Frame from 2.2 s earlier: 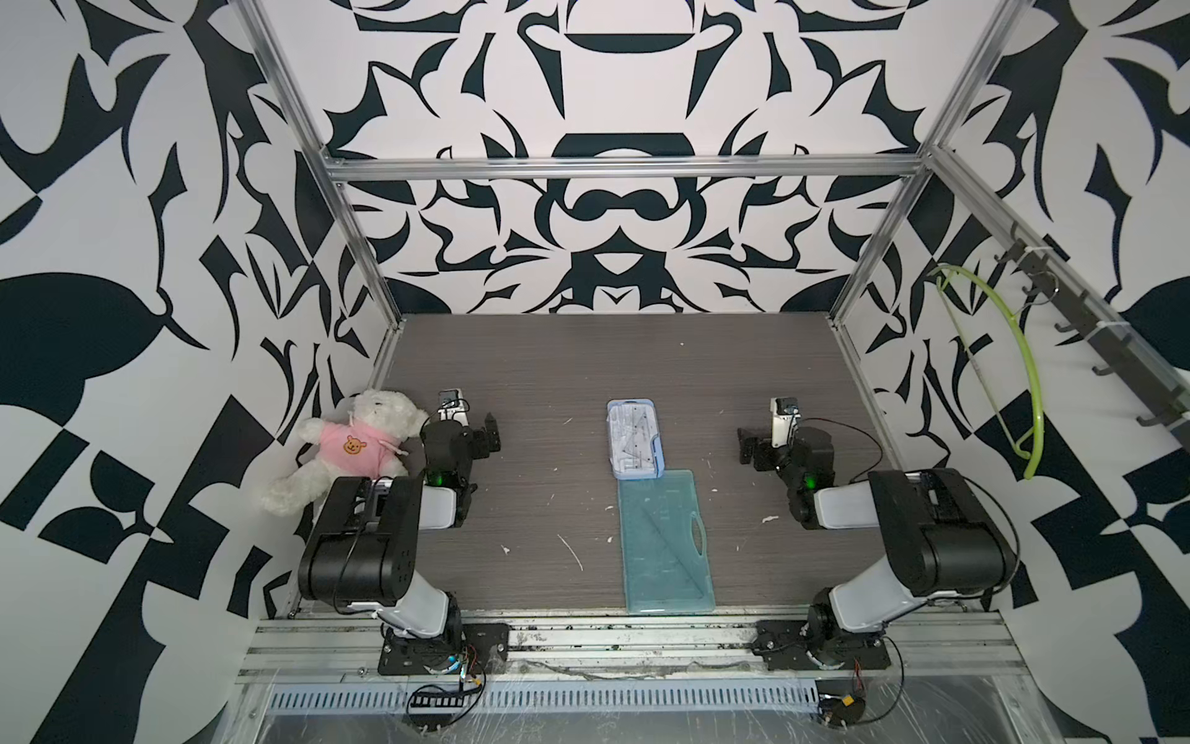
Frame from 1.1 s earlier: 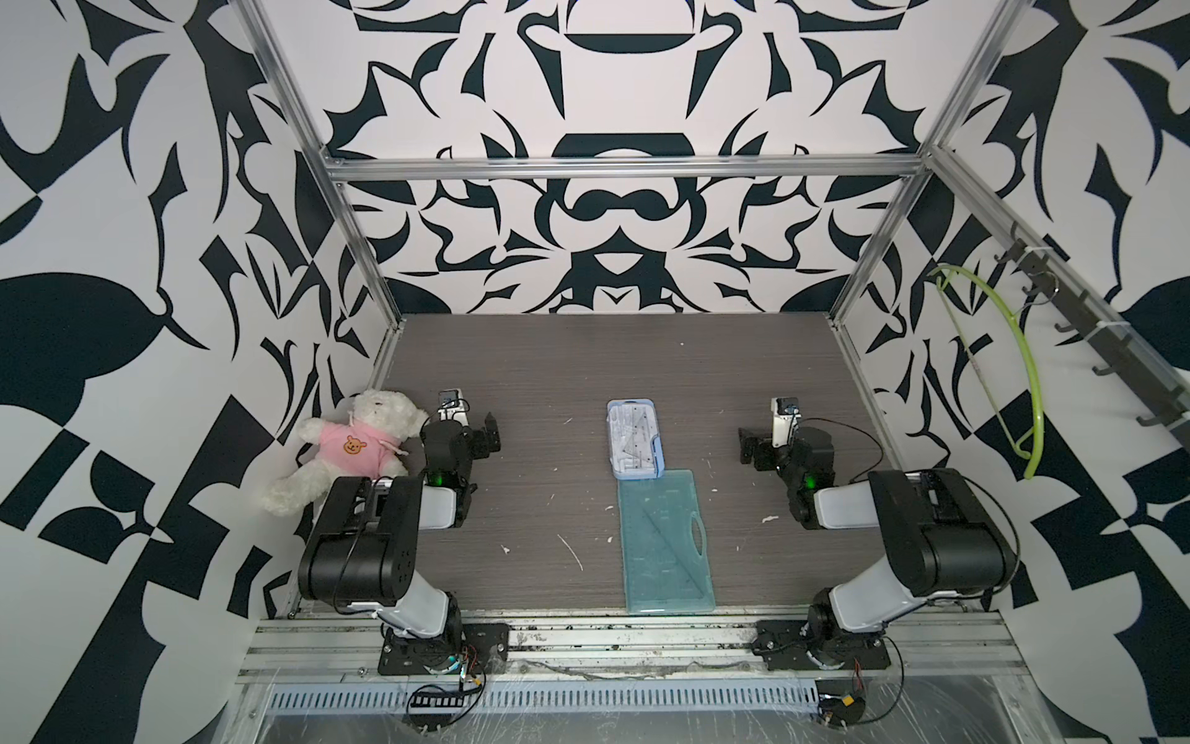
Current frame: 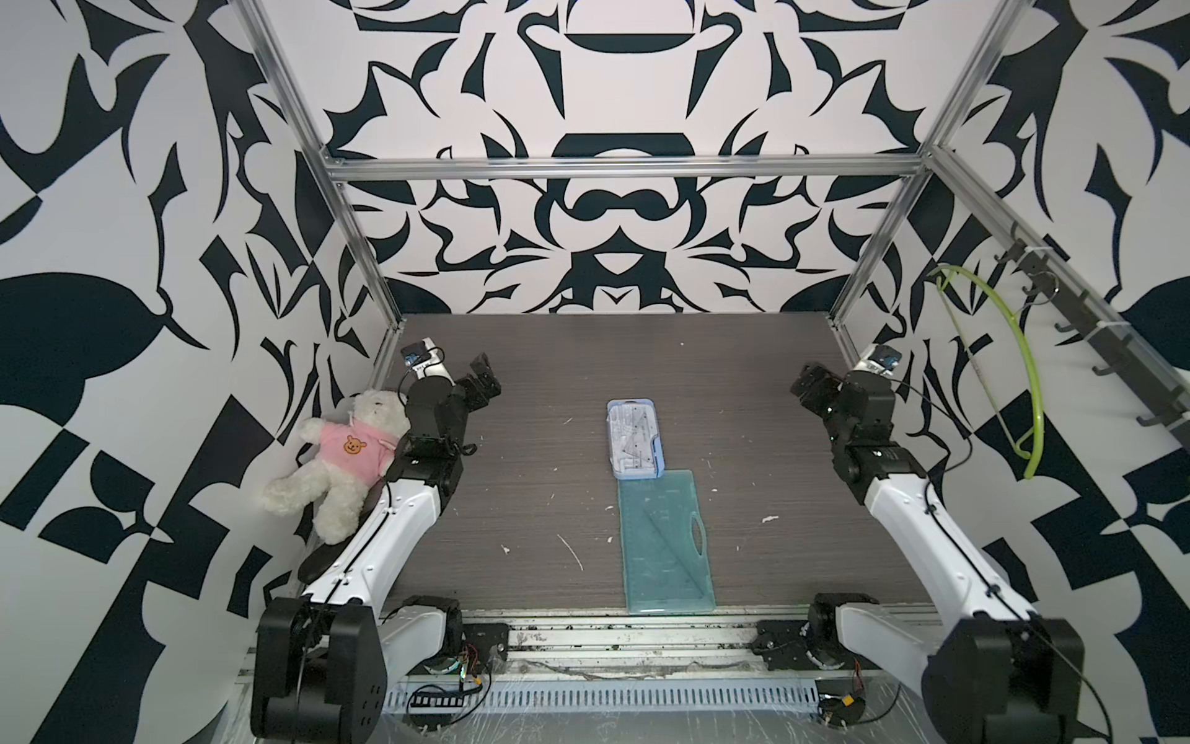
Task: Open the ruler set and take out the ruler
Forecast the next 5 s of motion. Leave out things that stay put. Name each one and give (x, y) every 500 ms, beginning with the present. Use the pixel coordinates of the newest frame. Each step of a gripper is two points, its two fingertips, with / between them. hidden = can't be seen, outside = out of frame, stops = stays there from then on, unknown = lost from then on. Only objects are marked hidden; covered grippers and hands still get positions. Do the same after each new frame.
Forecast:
clear blue plastic case: (634, 439) (634, 439) (634, 439) (634, 439) (634, 439) (634, 439) (626, 439) (598, 442) (573, 447) stops
robot's left gripper: (442, 375)/(487, 356) (603, 389)/(653, 395) (644, 438)/(692, 450) (622, 438)/(670, 440) (591, 443)/(637, 438) (553, 451)/(597, 437) (536, 455)/(580, 438) (524, 449)/(569, 431) (507, 454)/(552, 433) (594, 465)/(642, 472) (612, 477)/(660, 486)
robot's right gripper: (805, 366)/(845, 391) (767, 422)/(806, 440) (706, 454)/(748, 456) (702, 457)/(748, 458) (690, 461)/(732, 462) (656, 442)/(692, 446) (625, 442)/(656, 444) (592, 441)/(620, 440) (575, 460)/(604, 457) (671, 493)/(700, 491) (712, 536)/(731, 536)

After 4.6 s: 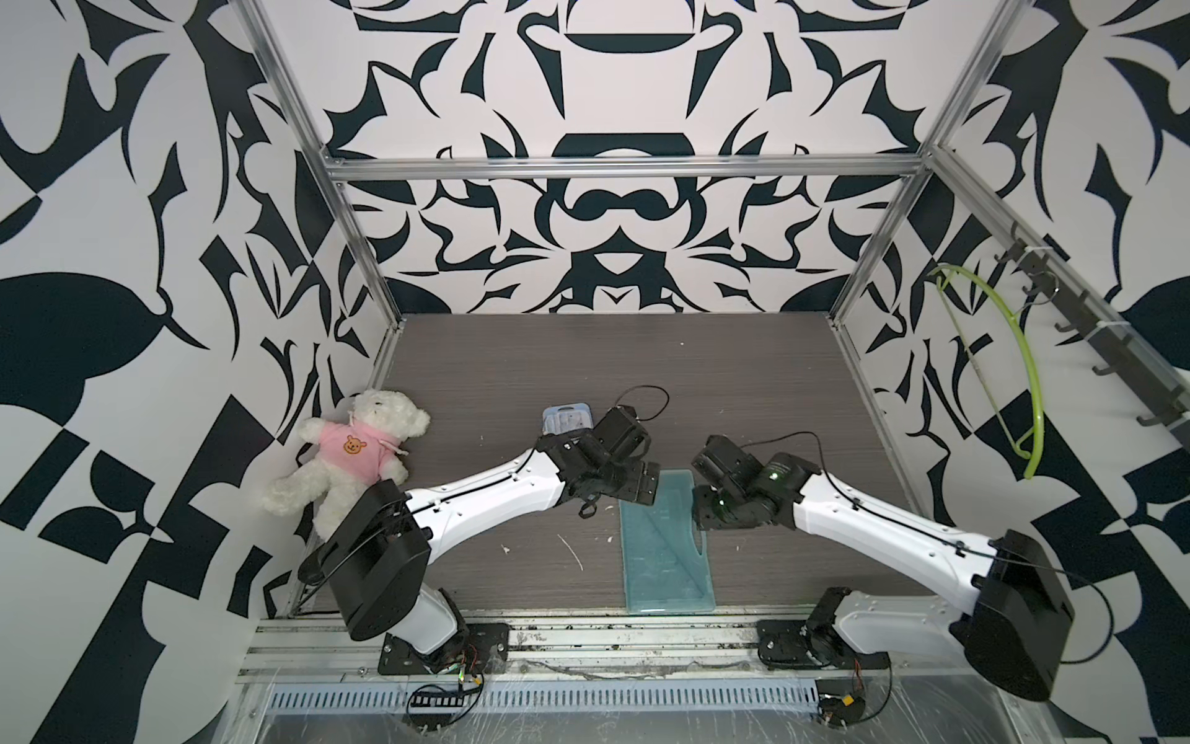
teal ruler set pouch: (664, 539) (664, 539) (667, 539) (673, 514) (688, 478) (682, 461) (673, 458) stops
robot's left gripper: (608, 473)/(656, 484) (611, 479)/(659, 487) (607, 477)/(655, 484) (600, 467)/(648, 473) (599, 465)/(647, 472) (597, 462)/(645, 471) (616, 436)/(664, 450) (680, 457)/(716, 488) (695, 465)/(721, 490) (698, 463)/(718, 482) (691, 476)/(708, 493)
robot's right gripper: (694, 516)/(721, 515) (709, 537)/(728, 537) (701, 535)/(717, 535) (707, 516)/(710, 516) (730, 495)/(733, 496) (706, 472)/(711, 477) (706, 445)/(726, 463) (775, 455)/(796, 483) (754, 451)/(772, 476) stops

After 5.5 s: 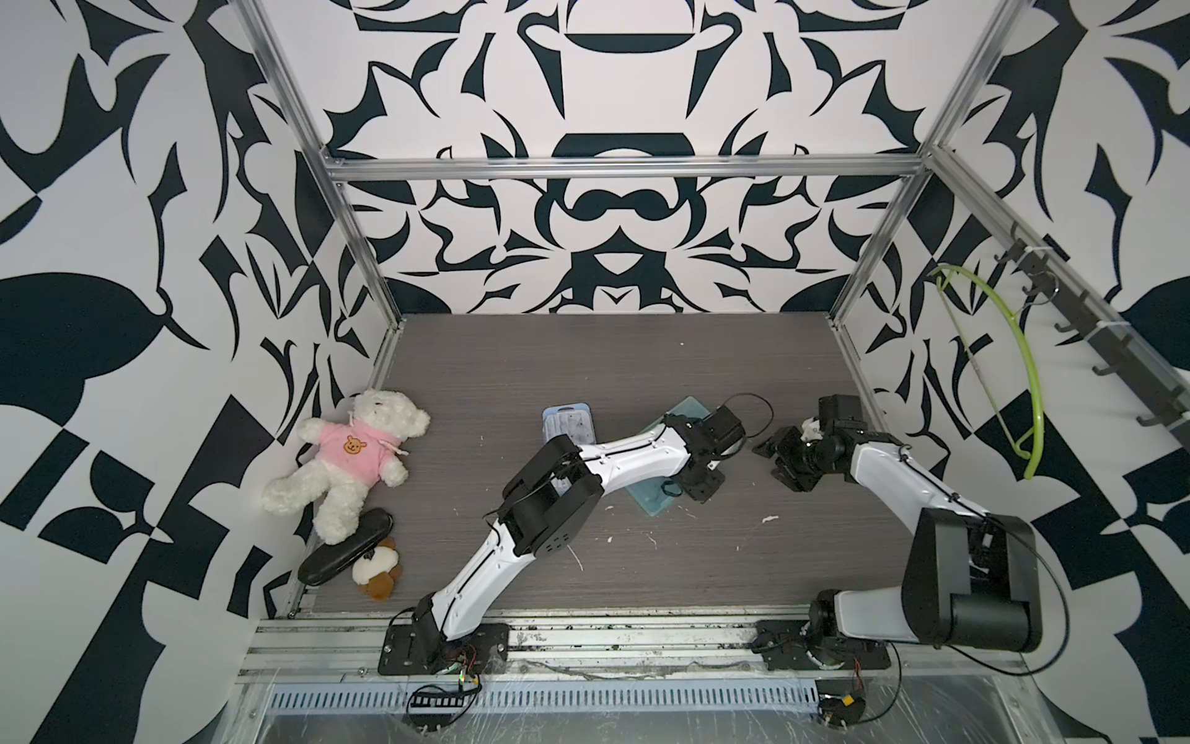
robot's left gripper: (692, 480)/(702, 489) (699, 481)/(703, 483) (700, 474)/(710, 481) (700, 466)/(719, 478) (698, 464)/(718, 477) (700, 463)/(720, 477) (703, 460)/(727, 476) (701, 466)/(723, 481) (696, 481)/(712, 492) (700, 484)/(704, 488) (713, 480)/(716, 482)

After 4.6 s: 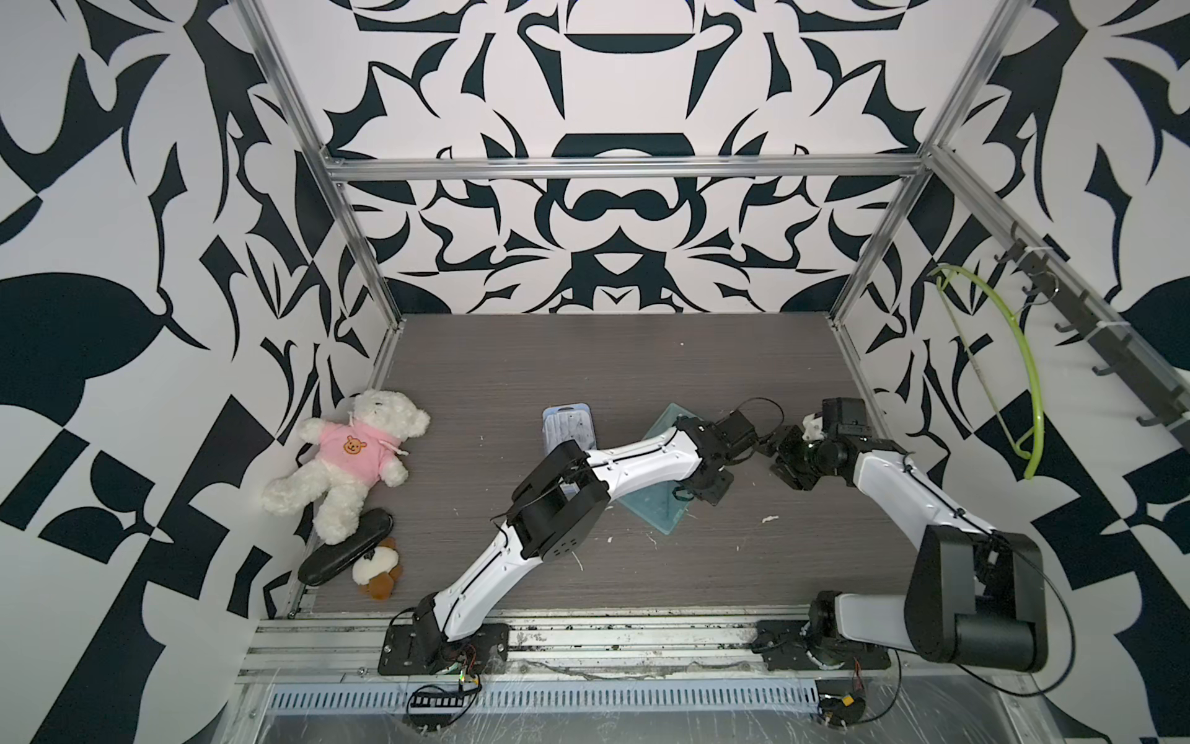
robot's left gripper: (701, 485)/(705, 488) (714, 475)/(718, 477) (720, 465)/(724, 466) (719, 466)/(723, 468) (719, 466)/(723, 467) (718, 469)/(722, 470) stops
robot's right gripper: (754, 446)/(770, 467) (752, 439)/(766, 460) (748, 422)/(757, 441) (735, 420)/(744, 438) (732, 424)/(738, 435) (734, 424)/(739, 432) (730, 428)/(734, 435) (731, 431)/(735, 437) (737, 433)/(742, 439) (742, 440)/(743, 442) (740, 436)/(750, 448)

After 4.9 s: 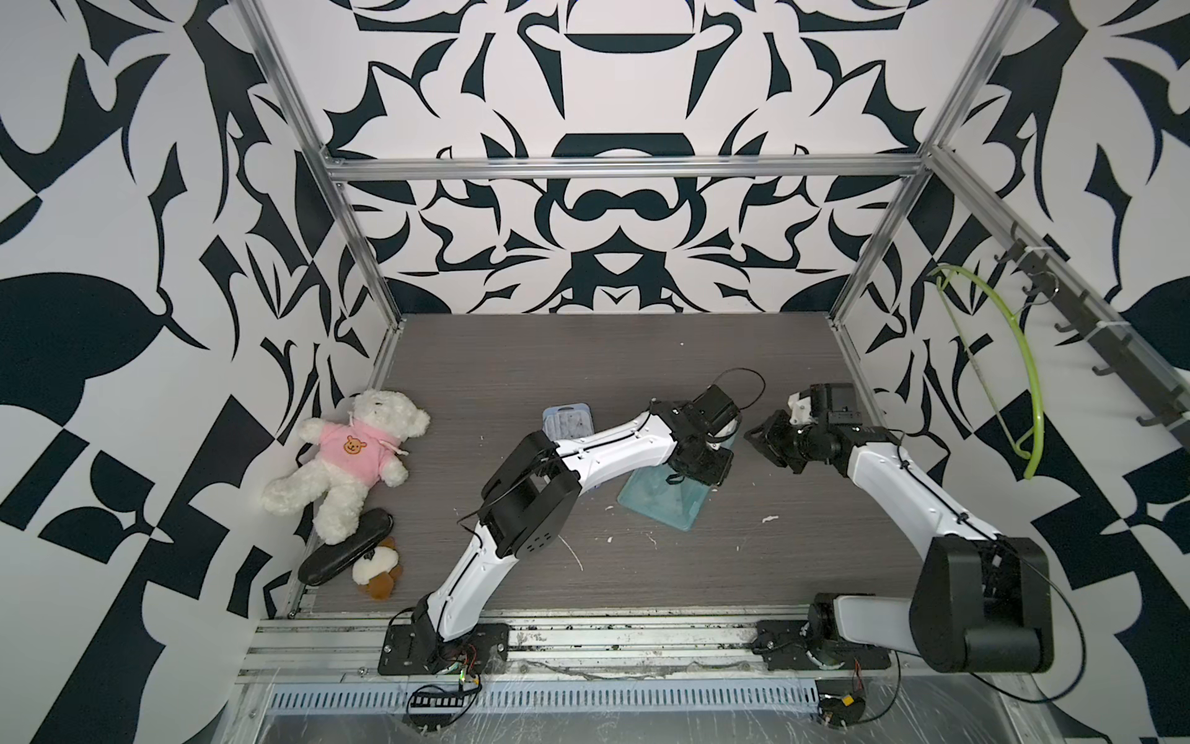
teal ruler set pouch: (677, 467) (677, 467) (677, 467) (677, 467) (680, 468) (687, 472) (691, 474) (696, 475) (700, 477) stops
robot's left gripper: (715, 475)/(718, 477) (714, 476)/(718, 478) (715, 477)/(718, 479) (715, 477)/(719, 478) (716, 477)/(720, 479) (720, 481)/(724, 482) (727, 480)/(731, 481) (729, 483)/(732, 485) (735, 486)/(739, 487) stops

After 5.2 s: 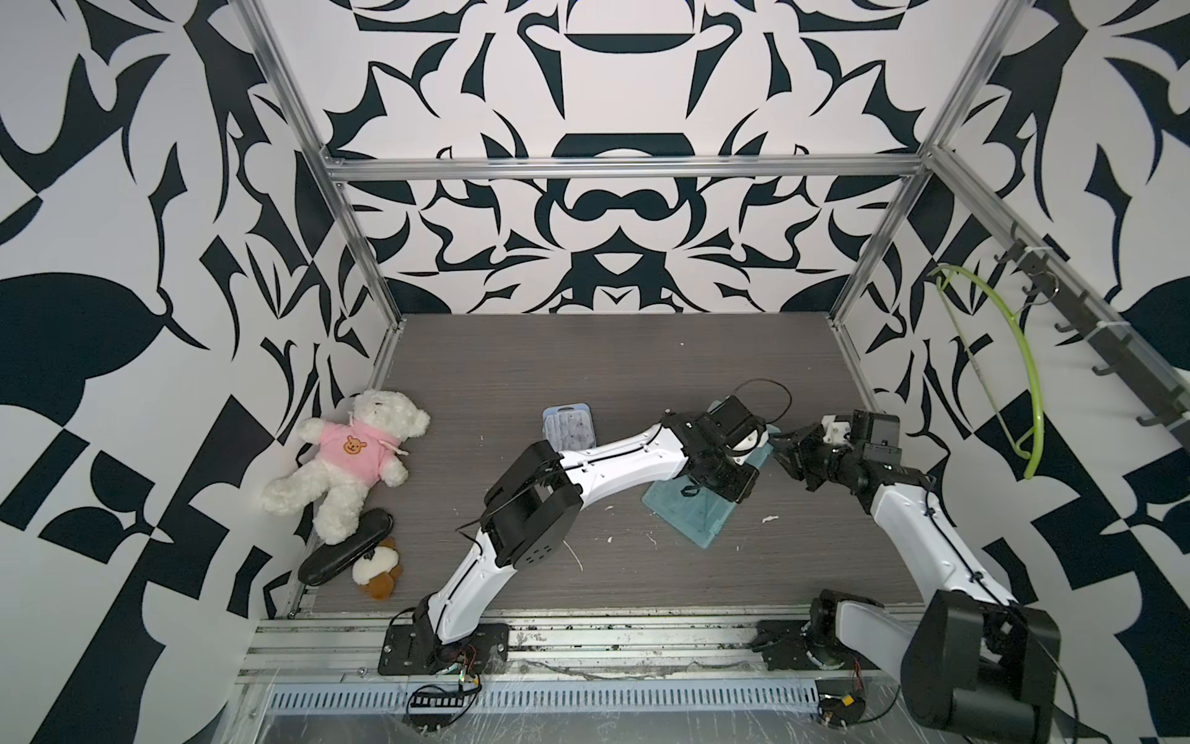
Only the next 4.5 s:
teal ruler set pouch: (707, 482) (677, 465) stops
robot's left gripper: (742, 488)/(745, 490) (708, 474)/(711, 475) (716, 469)/(720, 471) (720, 471)/(723, 472) (719, 472)/(723, 473) (718, 472)/(722, 474) (719, 472)/(723, 473) (719, 471)/(723, 472) (715, 479)/(719, 480) (708, 481)/(712, 483)
robot's right gripper: (765, 438)/(768, 449) (758, 443)/(761, 454) (757, 456)/(763, 473) (738, 438)/(746, 456) (734, 429)/(738, 438) (730, 429)/(733, 436) (728, 430)/(734, 441) (729, 431)/(732, 437) (736, 433)/(738, 436) (751, 426)/(756, 434)

